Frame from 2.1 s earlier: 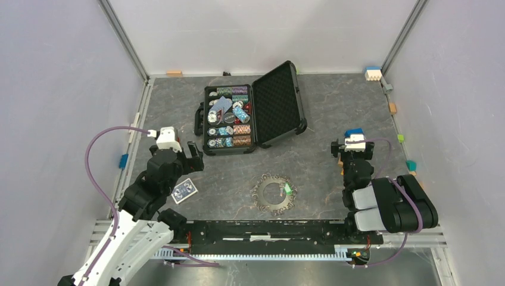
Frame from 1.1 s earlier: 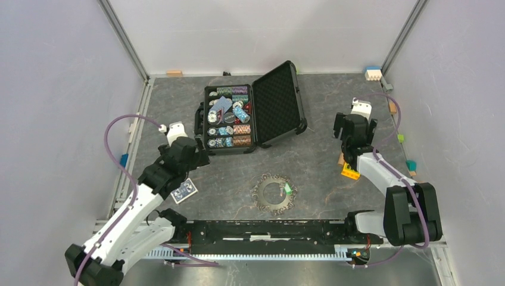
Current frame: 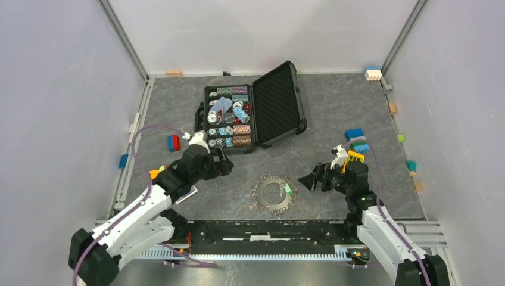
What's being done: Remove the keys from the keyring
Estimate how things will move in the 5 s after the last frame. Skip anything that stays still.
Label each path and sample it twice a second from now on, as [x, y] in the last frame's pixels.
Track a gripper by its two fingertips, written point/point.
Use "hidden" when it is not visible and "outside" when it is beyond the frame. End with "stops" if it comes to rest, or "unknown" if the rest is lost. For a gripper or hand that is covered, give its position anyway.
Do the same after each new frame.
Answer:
large metal keyring with green-tagged key: [274, 194] [274, 194] [274, 194] [274, 194] [274, 194] [274, 193] [273, 190] [278, 186] [287, 181] [270, 197] [270, 208]
robot's left gripper: [213, 168]/[232, 164] [236, 175]/[254, 176] [250, 188]/[263, 190] [249, 194]/[261, 196] [251, 193]/[262, 195] [251, 193]/[262, 195] [250, 193]/[262, 195] [245, 175]/[263, 178] [235, 168]/[253, 173] [236, 176]/[252, 183] [233, 185]/[249, 190]
robot's right gripper: [299, 179]/[313, 177] [295, 186]/[306, 184] [289, 191]/[299, 189] [291, 189]/[298, 188] [291, 190]/[295, 189] [291, 192]/[294, 191] [293, 192]/[293, 192] [291, 182]/[291, 182] [284, 171]/[284, 171] [274, 184]/[274, 184] [269, 193]/[269, 193]

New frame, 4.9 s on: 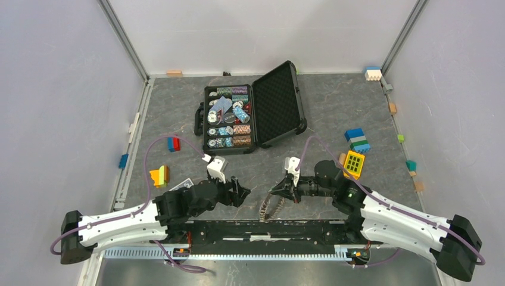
large metal keyring with green-tagged key: [272, 207] [258, 213] [260, 218] [274, 204] [275, 186] [296, 164] [288, 167] [277, 180] [273, 187] stops
robot's left gripper: [234, 184]/[249, 189] [233, 190]/[247, 195] [237, 190]/[249, 196] [234, 183]/[248, 191] [229, 183]/[243, 190] [226, 183]/[241, 189] [223, 183]/[238, 188] [227, 184]/[241, 190] [239, 185]/[252, 194] [248, 177]/[258, 194] [253, 183]/[263, 198]
robot's right gripper: [271, 192]/[271, 192] [263, 204]/[263, 204] [264, 208]/[264, 208] [276, 196]/[276, 196] [278, 181]/[278, 181] [295, 163]/[295, 163] [281, 182]/[281, 182] [273, 192]/[273, 192] [273, 198]/[273, 198] [273, 199]/[273, 199] [275, 202]/[275, 202]

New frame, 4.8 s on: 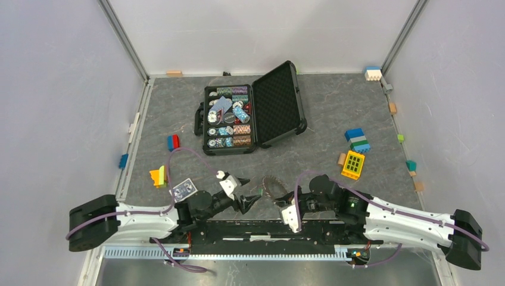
large metal keyring with green-tagged key: [275, 189] [275, 190] [274, 190] [274, 191] [274, 192] [273, 192] [271, 193] [265, 195] [259, 202] [253, 210] [246, 203]
robot's left gripper: [250, 180]/[261, 194] [254, 192]/[263, 207] [261, 192]/[271, 207] [259, 186]/[269, 198] [259, 184]/[268, 193] [263, 187]/[263, 187] [262, 188]/[262, 188] [260, 192]/[260, 192] [255, 190]/[255, 190] [243, 190]/[243, 190] [238, 177]/[238, 177]
robot's right gripper: [274, 202]/[274, 202] [276, 202]/[276, 202] [275, 202]/[275, 202] [275, 203]/[275, 203] [275, 205]/[275, 205] [275, 204]/[275, 204] [277, 197]/[277, 197] [280, 197]/[280, 197] [285, 187]/[285, 187] [290, 189]/[291, 185] [288, 192]/[292, 183]

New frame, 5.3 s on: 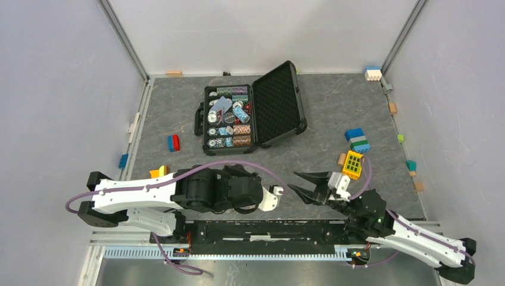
large metal keyring with green-tagged key: [241, 198] [254, 183] [264, 180] [262, 183] [256, 188] [257, 187] [260, 184] [264, 180] [263, 178] [258, 180] [256, 179]
robot's left gripper: [240, 167]/[240, 167] [245, 160]/[245, 160] [249, 166]/[249, 166] [254, 171]/[254, 171] [258, 174]/[258, 174] [259, 176]/[259, 176] [260, 177]/[260, 177] [259, 175]/[259, 175] [261, 170]/[261, 170] stops
robot's right gripper: [287, 183]/[293, 173] [279, 184]/[283, 174] [278, 186]/[281, 174] [273, 188]/[275, 177] [271, 190]/[272, 179] [268, 190]/[270, 180] [267, 186]/[269, 176] [273, 182]/[277, 170] [271, 191]/[277, 167] [267, 190]/[274, 166] [263, 193]/[268, 169]

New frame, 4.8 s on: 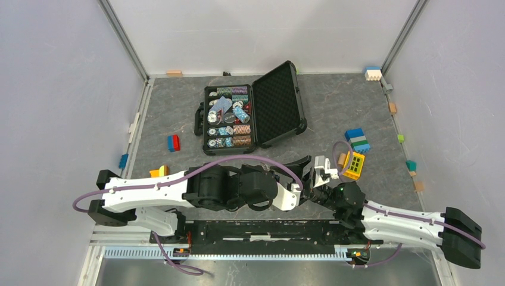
large metal keyring with green-tagged key: [256, 179] [256, 180] [256, 181] [256, 182] hidden hidden [241, 204] [246, 210] [253, 191] [255, 188] [253, 192]
robot's left gripper: [260, 169]/[260, 169] [260, 169]/[260, 169] [260, 169]/[260, 169] [260, 174]/[260, 174] [261, 179]/[261, 179] [258, 185]/[258, 185] [255, 194]/[255, 194] [249, 187]/[249, 187] [250, 175]/[250, 175] stops
robot's right gripper: [264, 192]/[270, 168] [261, 192]/[266, 170] [262, 185]/[266, 173] [266, 188]/[268, 177] [264, 193]/[265, 187] [265, 195]/[265, 193] [263, 198]/[263, 192] [269, 201]/[270, 181] [270, 192]/[273, 177] [264, 192]/[265, 180] [258, 186]/[260, 179]

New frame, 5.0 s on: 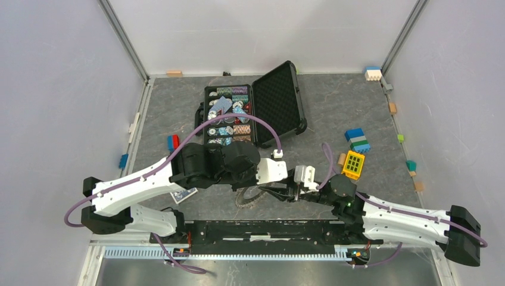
robot's right gripper: [259, 186]/[260, 179] [257, 186]/[259, 179] [258, 187]/[259, 182] [264, 190]/[265, 181] [263, 191]/[267, 172] [260, 190]/[266, 167] [255, 193]/[257, 175] stops

